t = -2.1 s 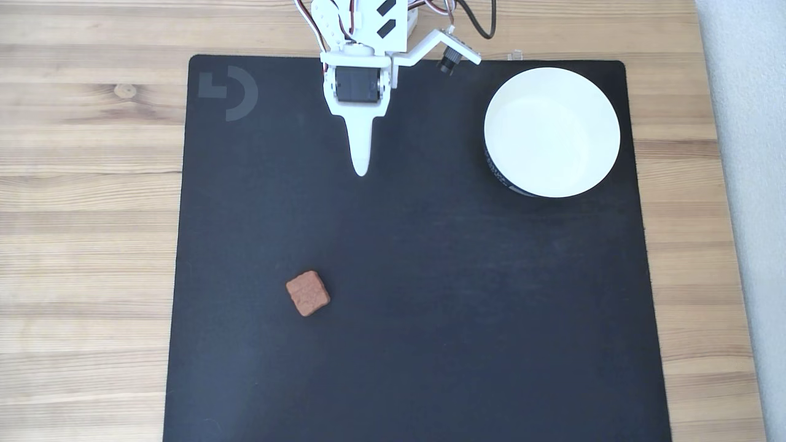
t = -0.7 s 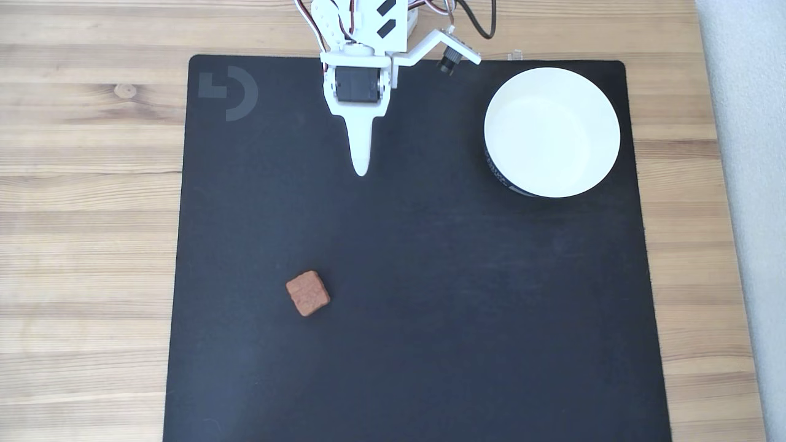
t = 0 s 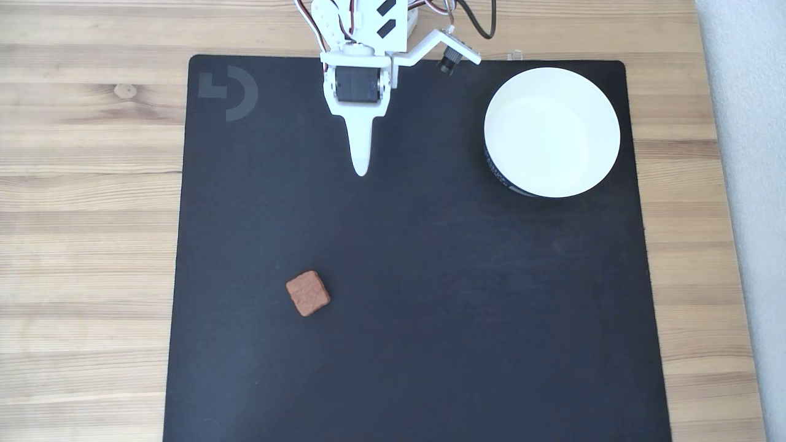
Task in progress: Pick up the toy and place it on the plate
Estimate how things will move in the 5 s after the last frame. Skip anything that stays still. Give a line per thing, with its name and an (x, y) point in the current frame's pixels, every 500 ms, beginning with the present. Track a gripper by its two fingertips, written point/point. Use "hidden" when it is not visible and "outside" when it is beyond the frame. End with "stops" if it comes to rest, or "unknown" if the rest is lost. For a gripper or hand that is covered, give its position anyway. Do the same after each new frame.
gripper: (361, 176)/(361, 176) (361, 176)/(361, 176) (361, 176)/(361, 176) (361, 174)/(361, 175) (309, 168)/(309, 168) (279, 242)/(278, 243) (285, 287)/(285, 287) (287, 302)/(287, 302) (299, 287)/(292, 305) (307, 276)/(289, 326) (307, 266)/(304, 317)

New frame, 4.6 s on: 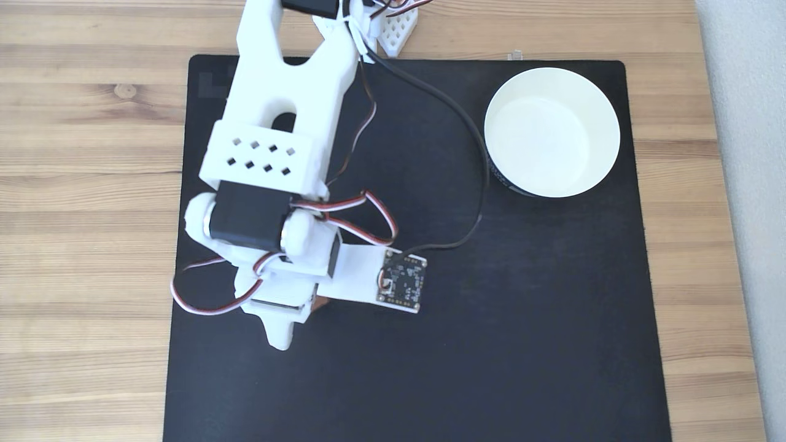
brown toy block: (308, 293) hidden hidden (308, 293) hidden hidden hidden (402, 332) (484, 235) (565, 138) (558, 123)
gripper: (308, 273)/(291, 323) (304, 264)/(311, 315) (279, 252)/(294, 299) (295, 263)/(311, 307) (300, 264)/(317, 306) (299, 270)/(305, 284) (314, 281)/(318, 296) (436, 342)/(438, 365) (582, 222)/(591, 237) (581, 122)/(586, 132) (527, 116)/(530, 126)

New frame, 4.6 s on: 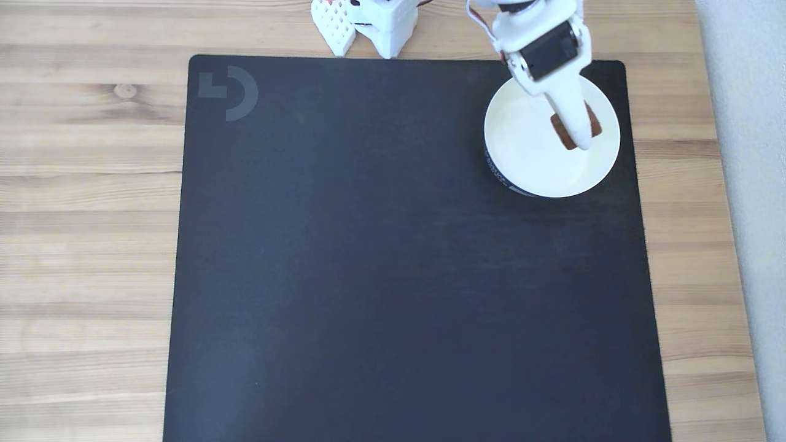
brown toy block: (576, 125) (556, 123) (535, 121) (531, 129) (537, 143) (544, 158) stops
gripper: (578, 118)/(583, 127) (528, 115)/(532, 124) (528, 116)/(533, 129) (522, 117)/(531, 140) (524, 130)/(526, 140) (448, 170)/(447, 170) (365, 189)/(365, 189) (365, 177)/(365, 177) stops

